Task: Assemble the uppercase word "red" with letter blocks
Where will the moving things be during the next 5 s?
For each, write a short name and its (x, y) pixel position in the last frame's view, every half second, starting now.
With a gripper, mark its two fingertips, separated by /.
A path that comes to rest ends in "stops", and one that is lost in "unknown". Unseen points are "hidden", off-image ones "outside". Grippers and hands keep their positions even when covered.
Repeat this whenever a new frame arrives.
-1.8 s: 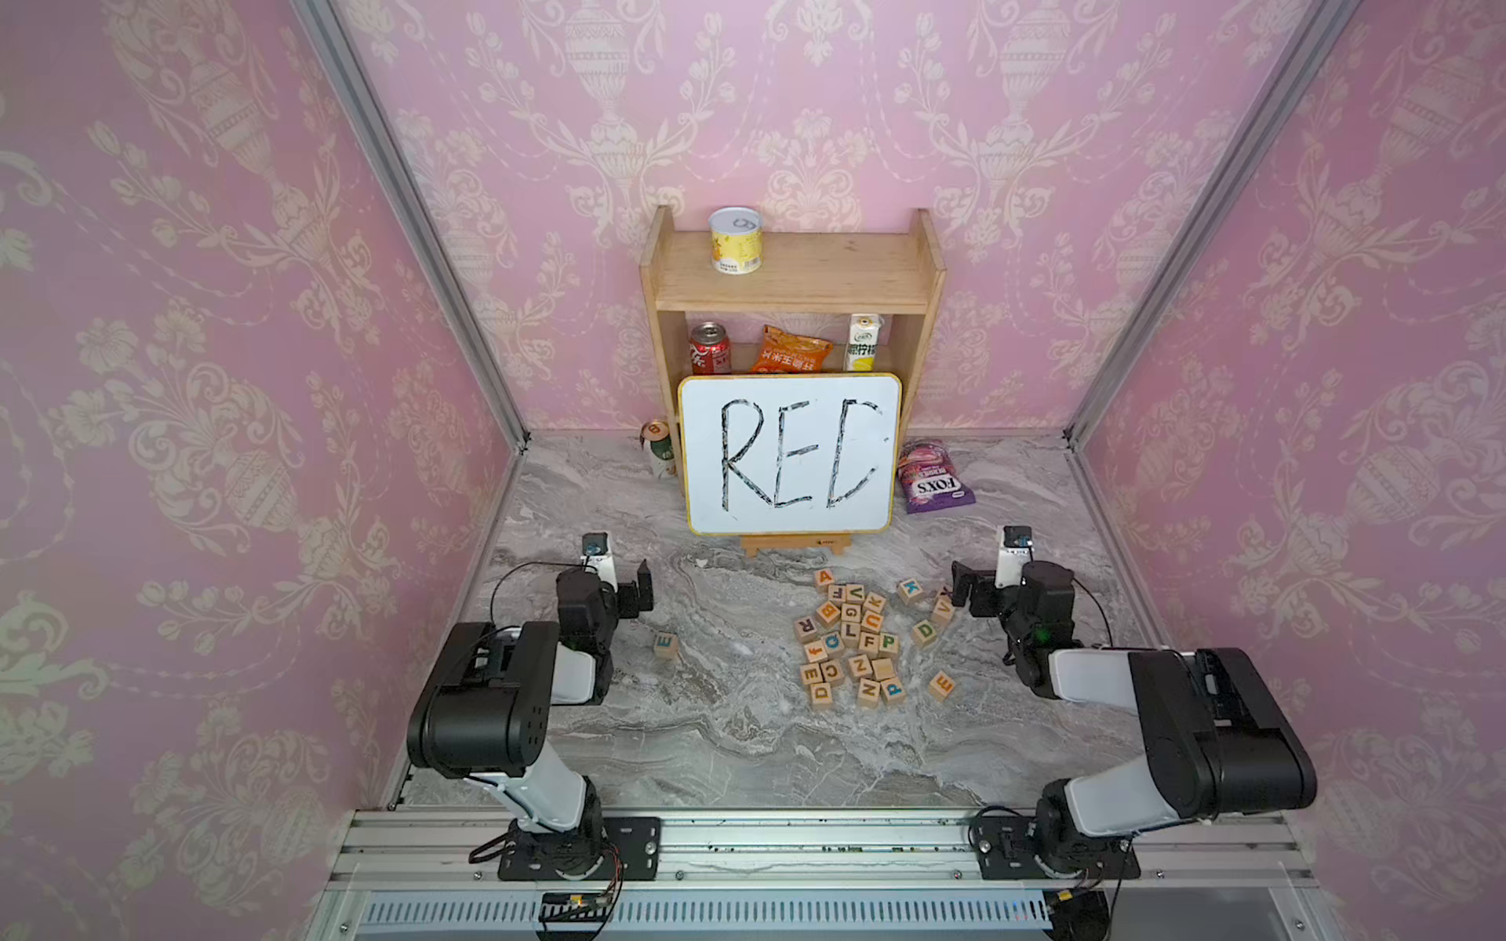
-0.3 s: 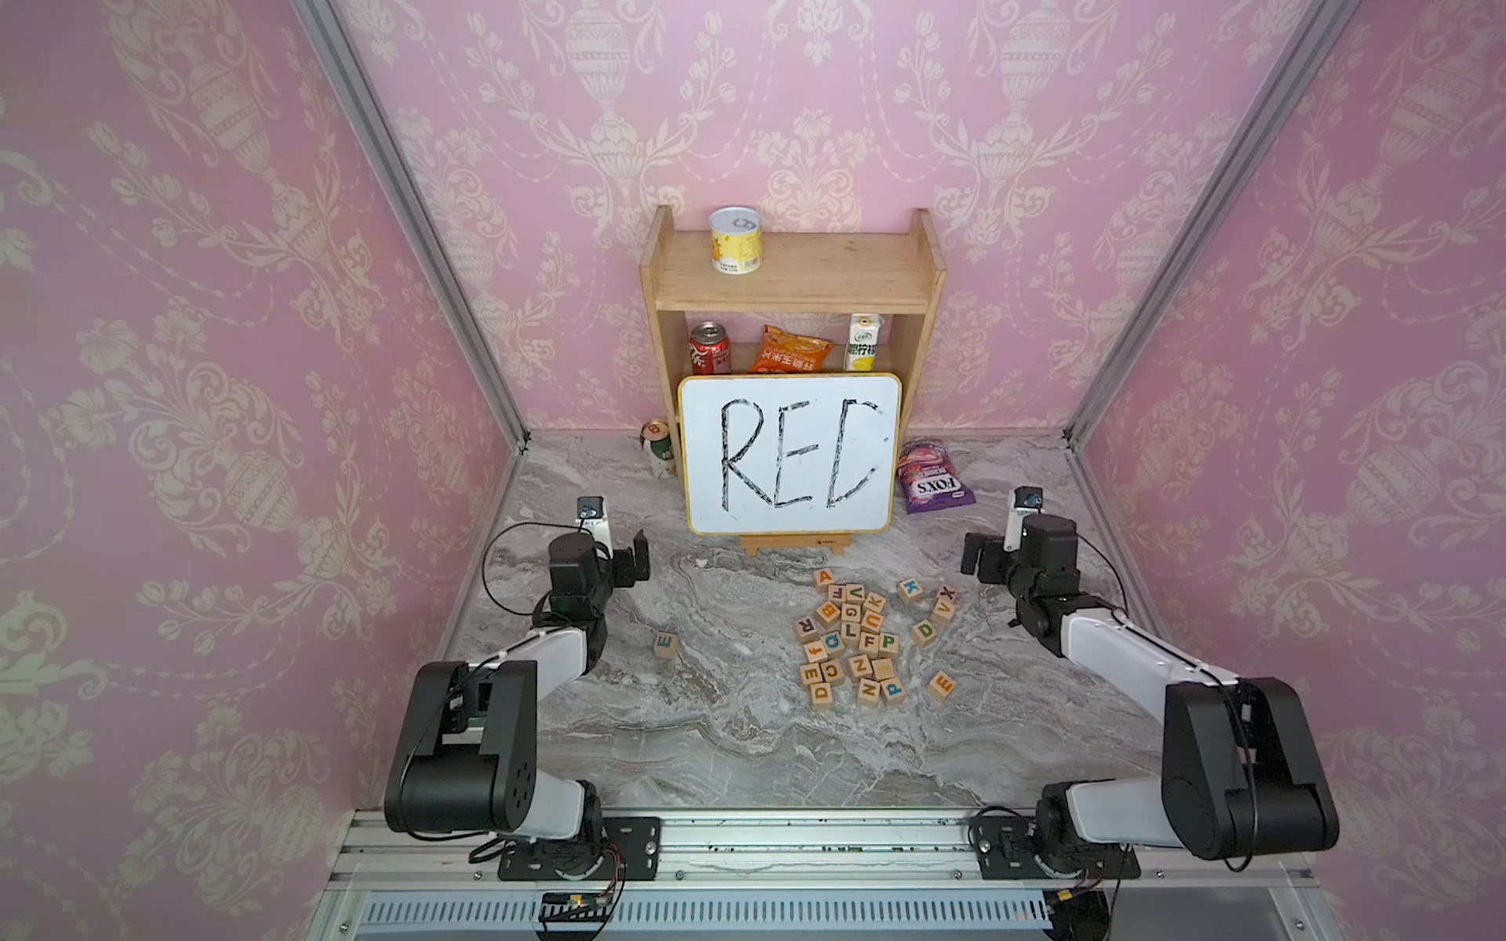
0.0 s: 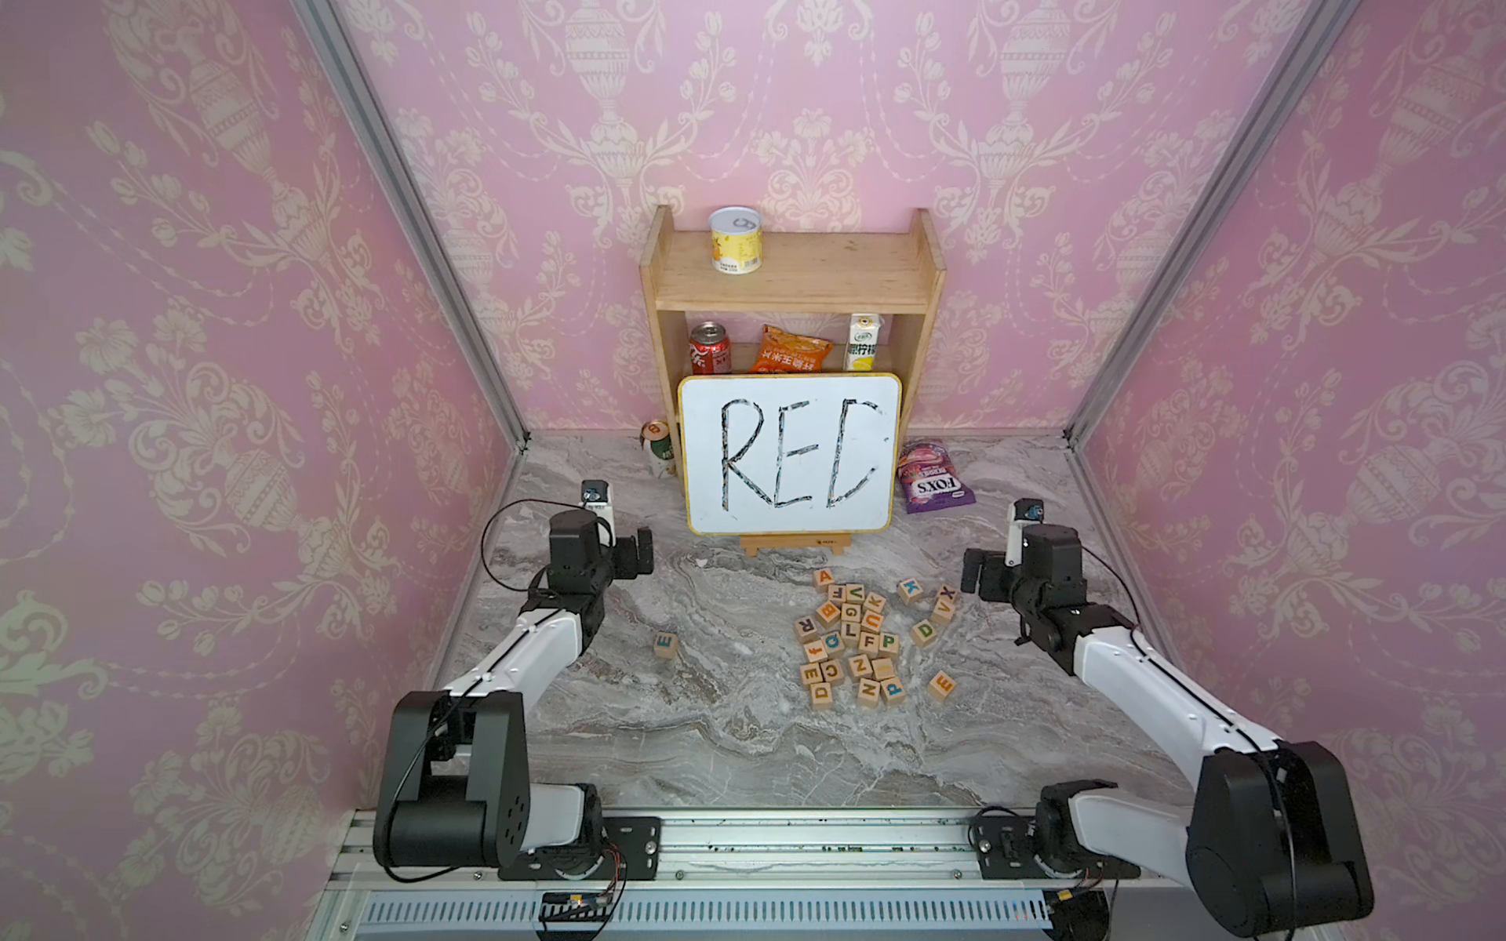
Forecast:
robot's left gripper: (590, 531)/(648, 532) (627, 559)/(685, 565) (676, 570)/(735, 584) (705, 594)/(764, 608) (727, 603)/(781, 609) (753, 614)/(796, 610) (777, 615)/(810, 609) (785, 625)/(818, 618) (790, 628)/(817, 622) (793, 633)/(811, 630) (769, 631)/(788, 636)
robot's right gripper: (965, 556)/(1026, 561) (951, 572)/(1011, 577) (939, 599)/(1000, 600) (923, 630)/(986, 623) (891, 648)/(954, 631) (873, 651)/(936, 633) stops

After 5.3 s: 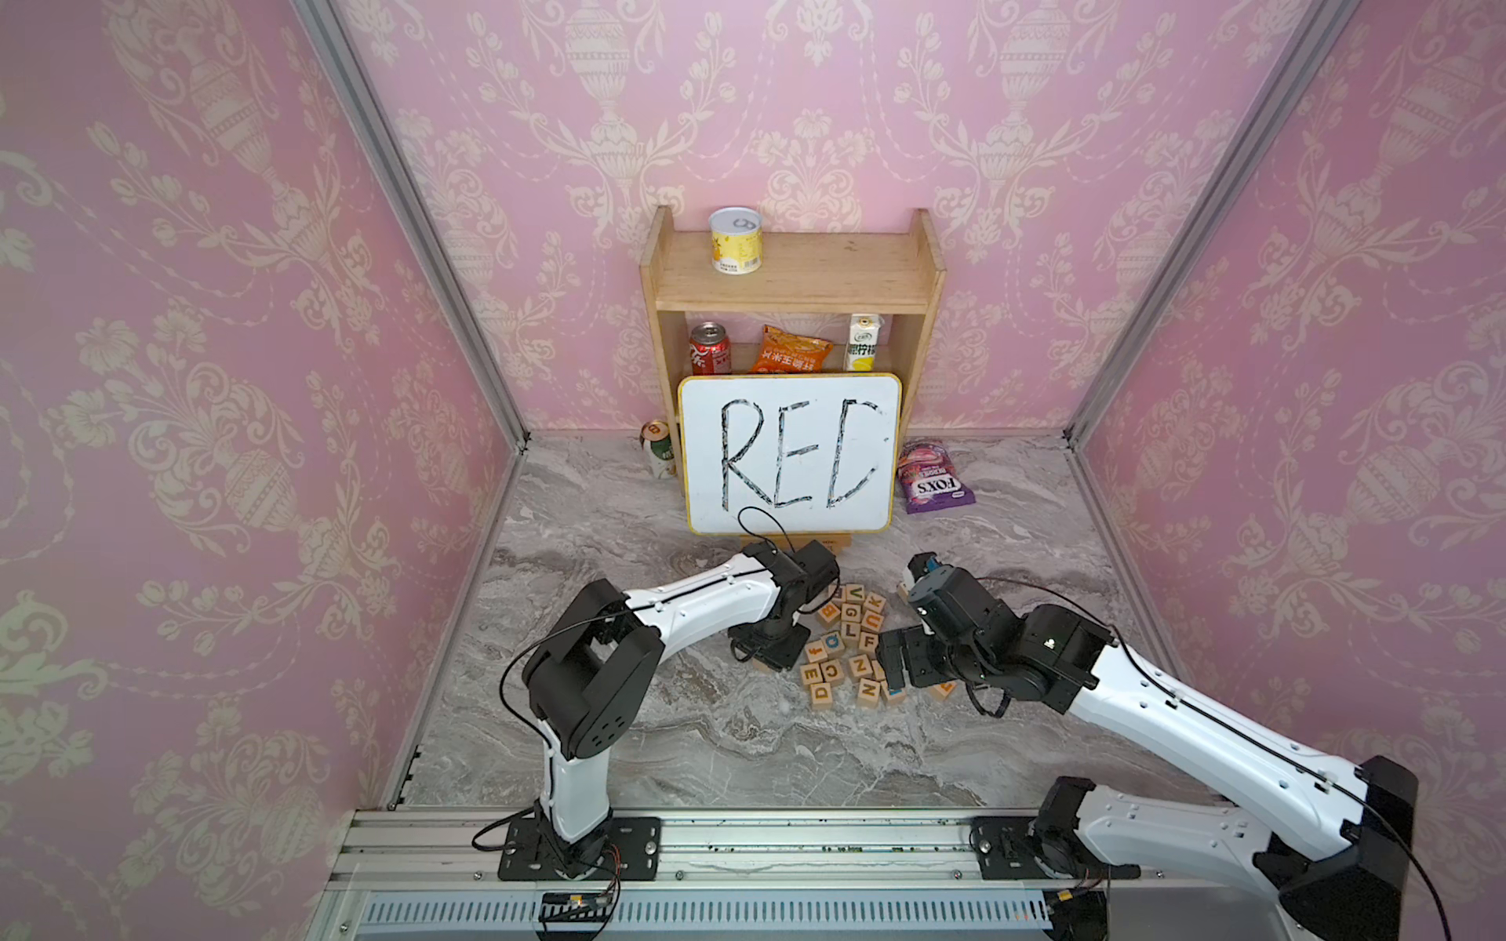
robot's left gripper: (758, 654)/(775, 663) (765, 652)/(778, 666) (756, 634)/(768, 648) (744, 623)/(779, 657) (719, 627)/(775, 641) (712, 642)/(768, 622) (729, 654)/(764, 620) (743, 660)/(767, 634) (747, 657)/(762, 646) (742, 642)/(761, 639) (750, 639)/(767, 645)

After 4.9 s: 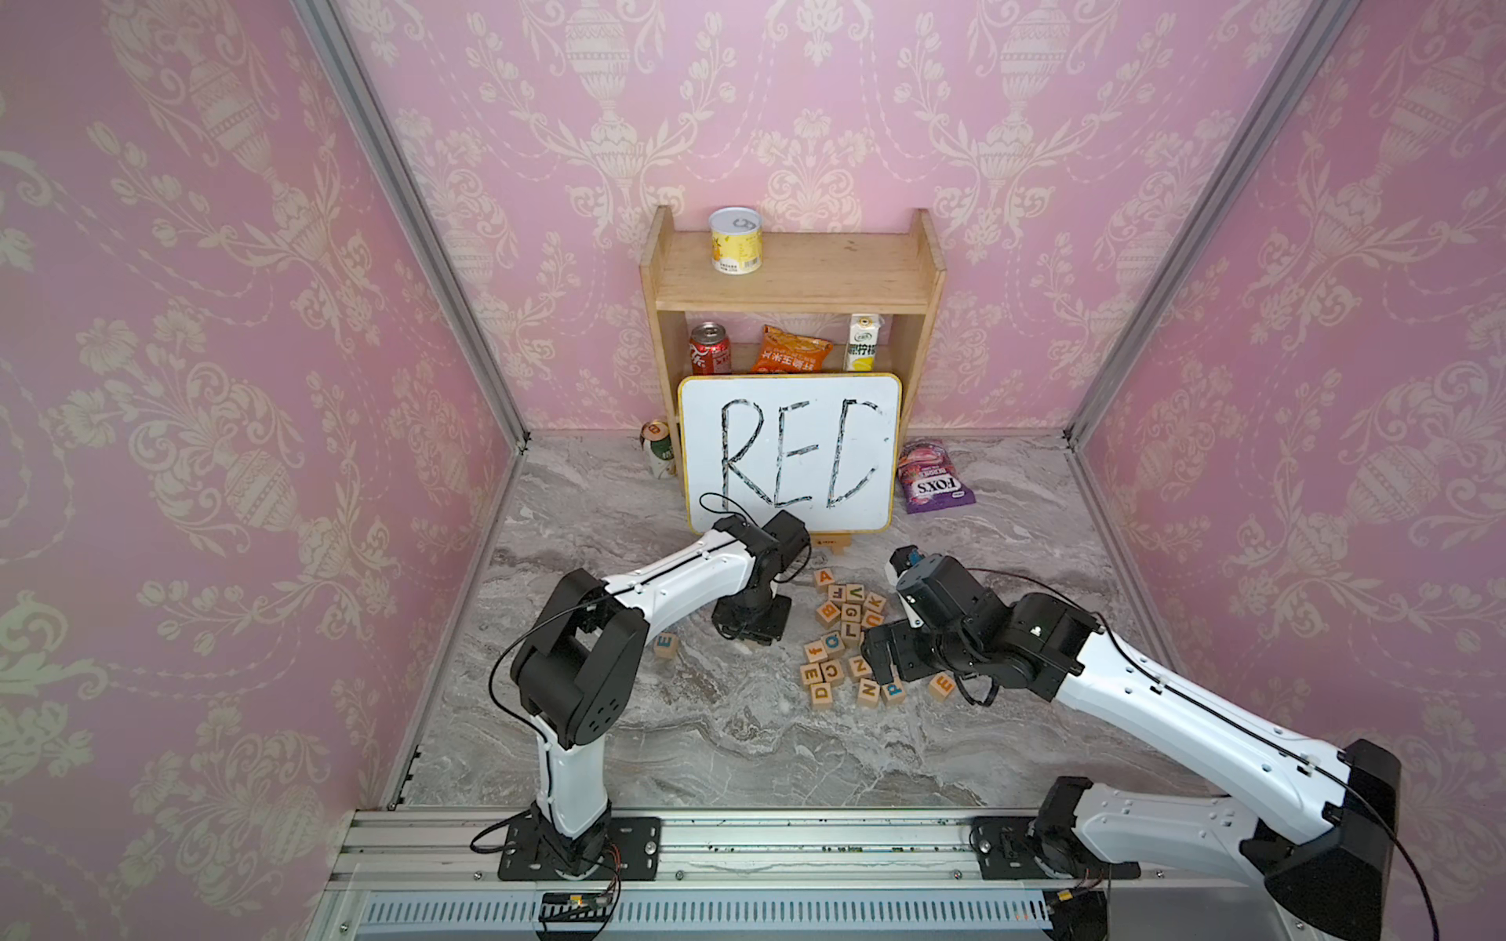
robot's left gripper: (747, 638)/(764, 642) (755, 643)/(770, 653) (747, 643)/(759, 655) (734, 621)/(769, 656) (727, 620)/(782, 638) (733, 637)/(788, 623) (743, 654)/(773, 630) (751, 654)/(767, 636) (742, 642)/(758, 630) (724, 644)/(743, 640) (716, 650)/(735, 650)

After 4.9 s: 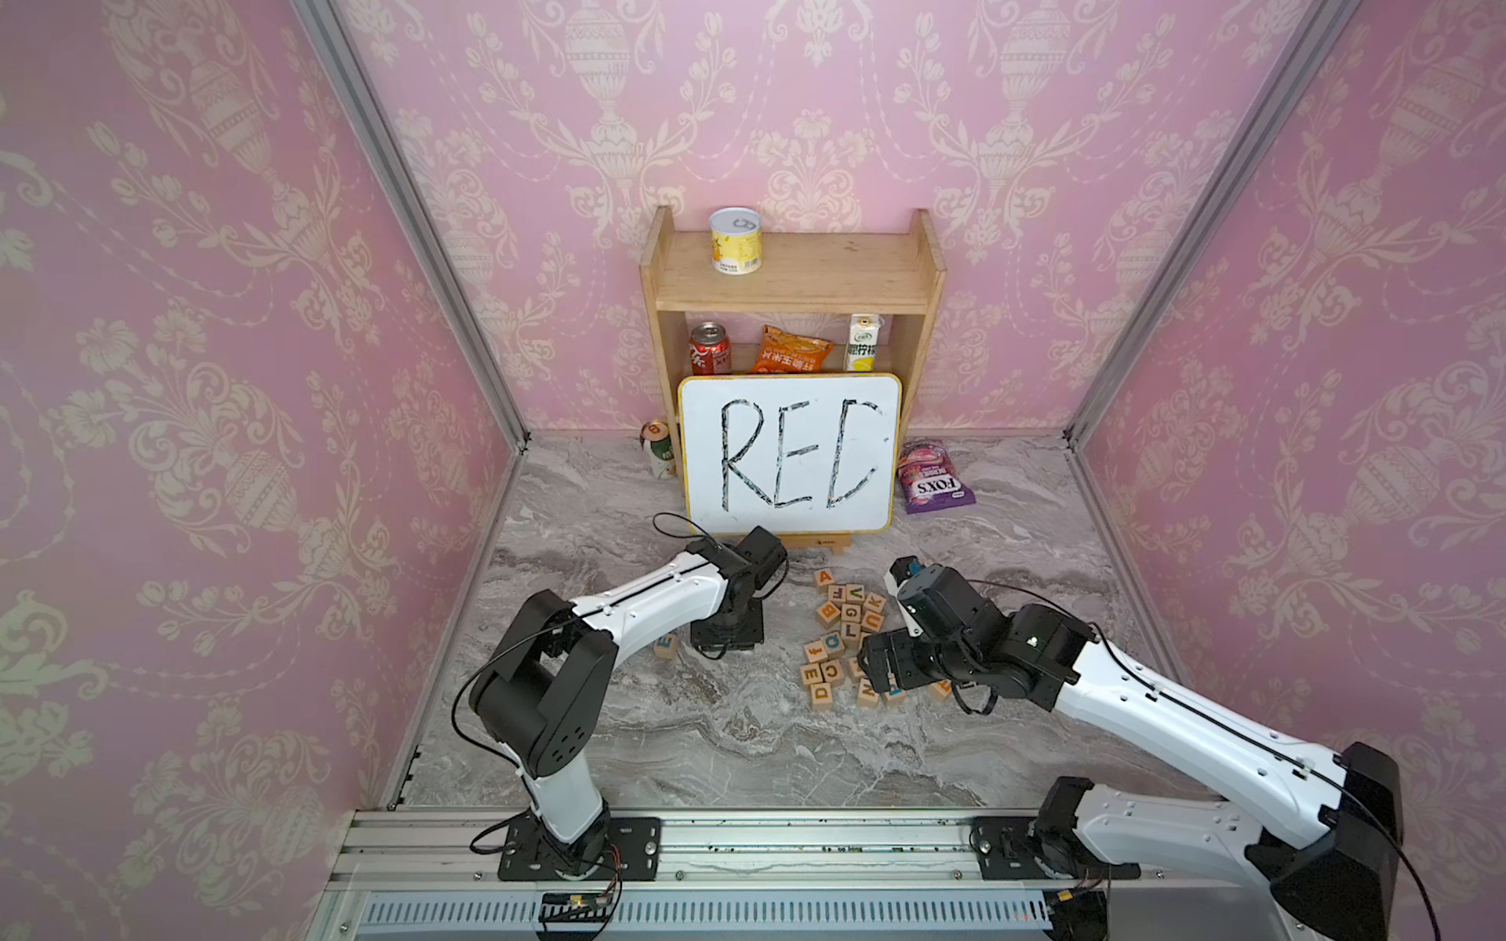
robot's left gripper: (719, 644)/(738, 643) (709, 664)/(729, 664) (703, 680)/(722, 680) (697, 681)/(727, 681) (684, 671)/(744, 673) (704, 641)/(764, 641) (734, 643)/(791, 646) (767, 661)/(822, 665) (783, 666)/(826, 668) (751, 641)/(794, 639) (683, 638)/(731, 629)
robot's right gripper: (859, 660)/(919, 645) (835, 670)/(892, 654) (801, 701)/(858, 680) (787, 696)/(844, 674) (787, 685)/(846, 663) (796, 683)/(855, 661) (834, 668)/(895, 652) (867, 689)/(927, 674) (873, 696)/(934, 681) (861, 698)/(920, 682) (837, 682)/(895, 668)

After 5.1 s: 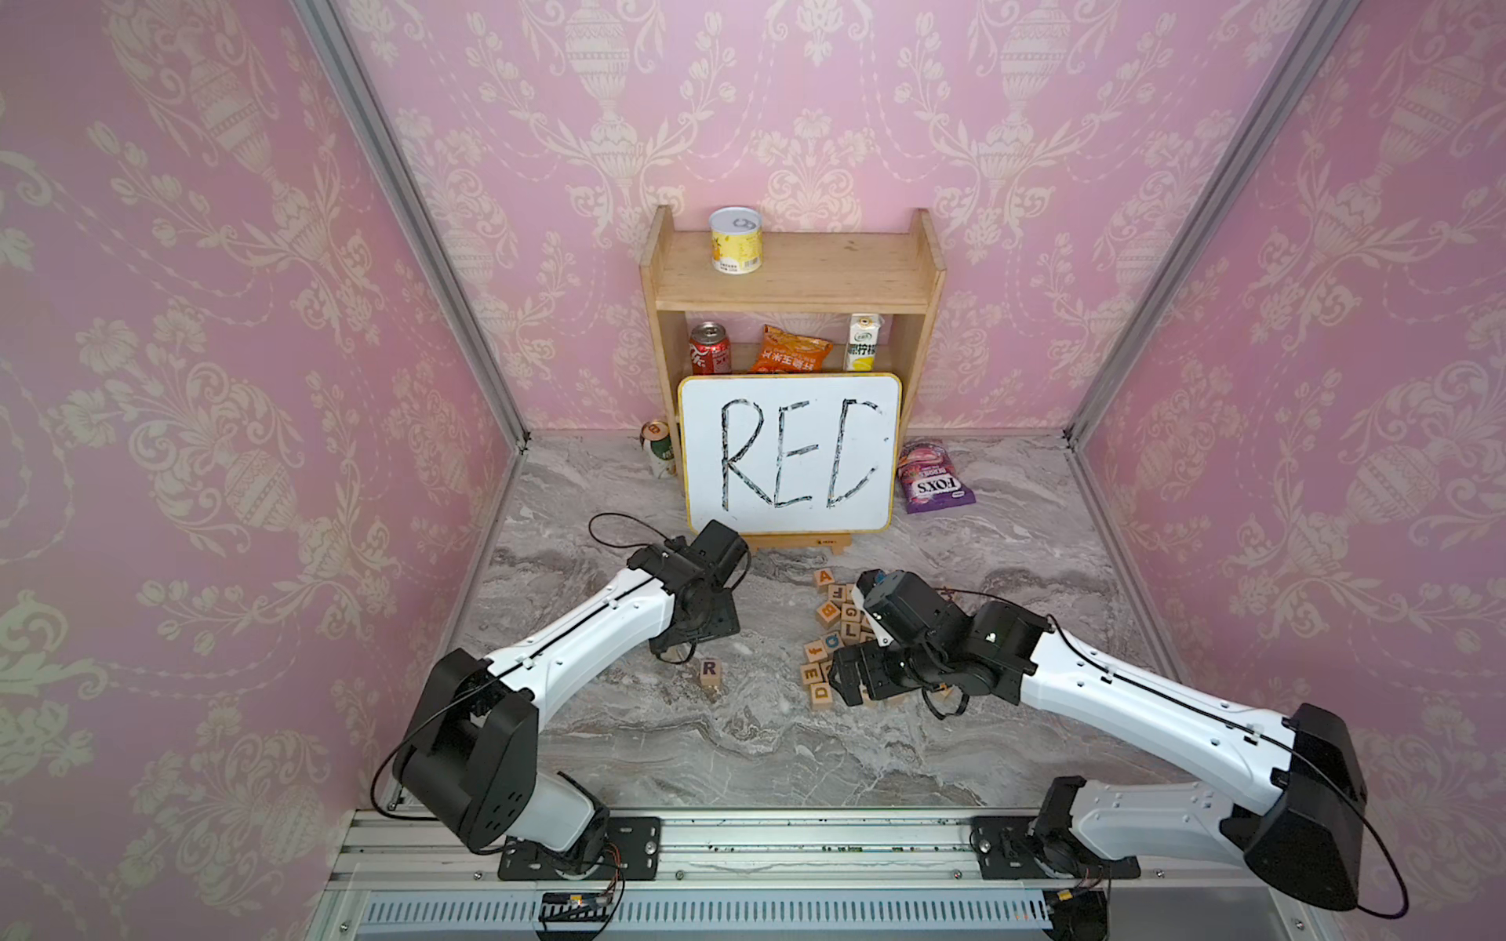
robot's left gripper: (671, 637)/(721, 624) (645, 660)/(689, 620) (657, 659)/(676, 622) (664, 658)/(672, 642) (651, 656)/(665, 642) (660, 640)/(677, 632) (701, 638)/(719, 633) (731, 652)/(750, 648) (741, 675)/(759, 672) (739, 686)/(758, 684) (729, 684)/(762, 683)
robot's right gripper: (830, 679)/(888, 663) (794, 676)/(850, 651) (750, 685)/(802, 648) (748, 686)/(799, 648) (751, 689)/(803, 651) (755, 688)/(807, 650) (769, 686)/(822, 648) (808, 700)/(863, 665) (819, 704)/(875, 672) stops

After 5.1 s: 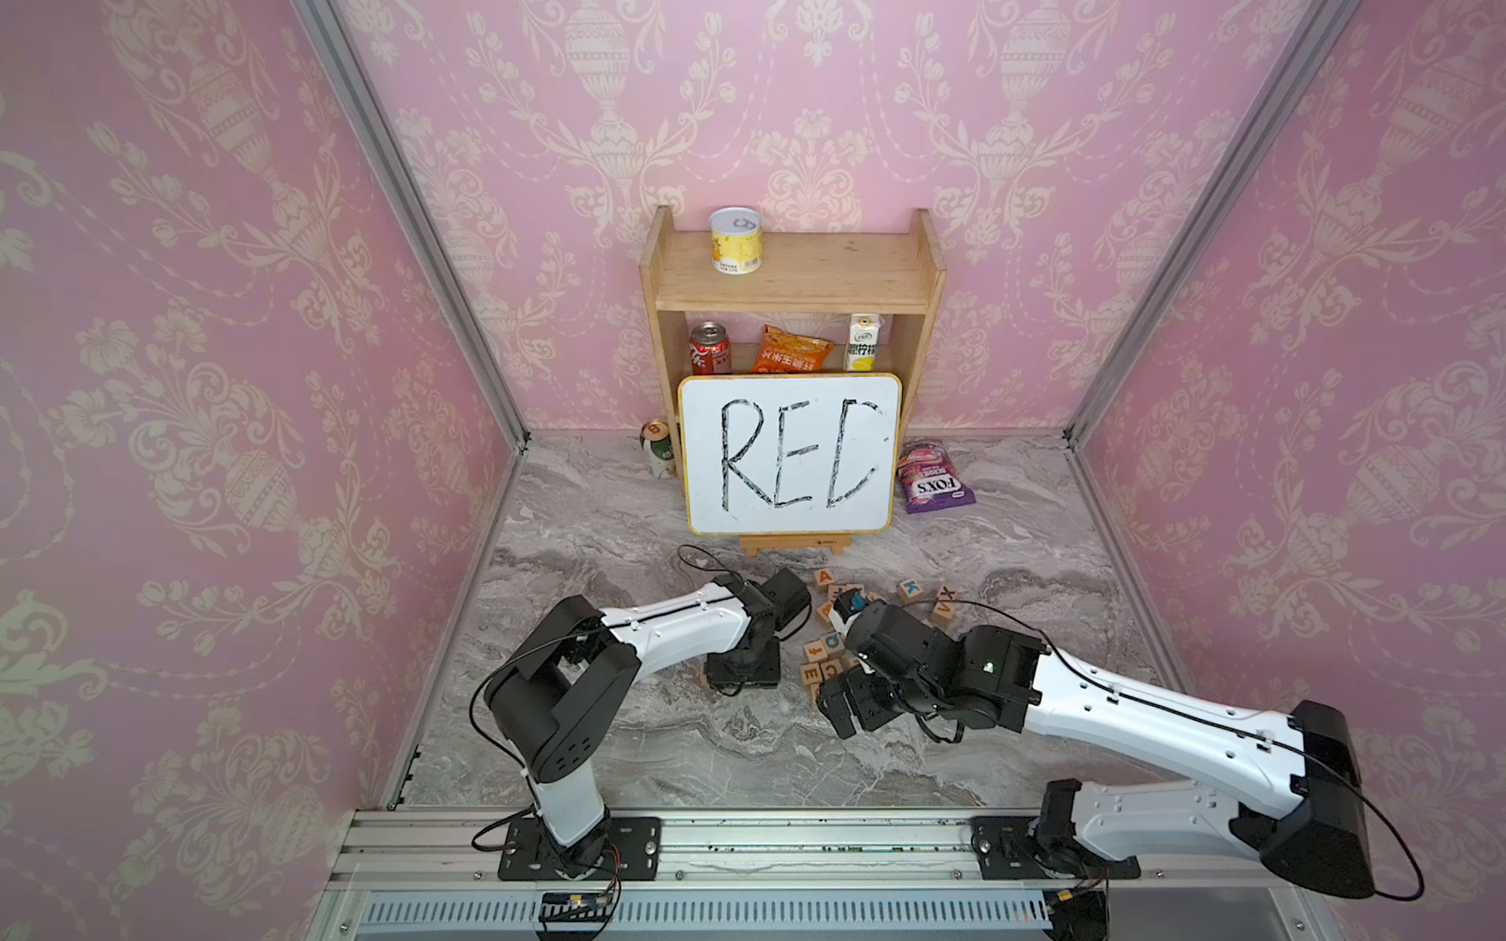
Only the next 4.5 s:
robot's left gripper: (728, 683)/(760, 683) (738, 657)/(770, 657) (733, 640)/(791, 639) (743, 643)/(804, 638) (770, 659)/(828, 652) (795, 646)/(850, 646) (800, 638)/(855, 639) (800, 638)/(855, 640) (794, 631)/(850, 638) (771, 621)/(829, 630)
robot's right gripper: (819, 704)/(875, 673) (820, 702)/(876, 671) (830, 688)/(888, 662) (861, 662)/(922, 648) (890, 643)/(953, 640) (912, 641)/(952, 638) (910, 628)/(937, 625) (910, 625)/(927, 622) (907, 607)/(925, 607) (878, 600)/(896, 601)

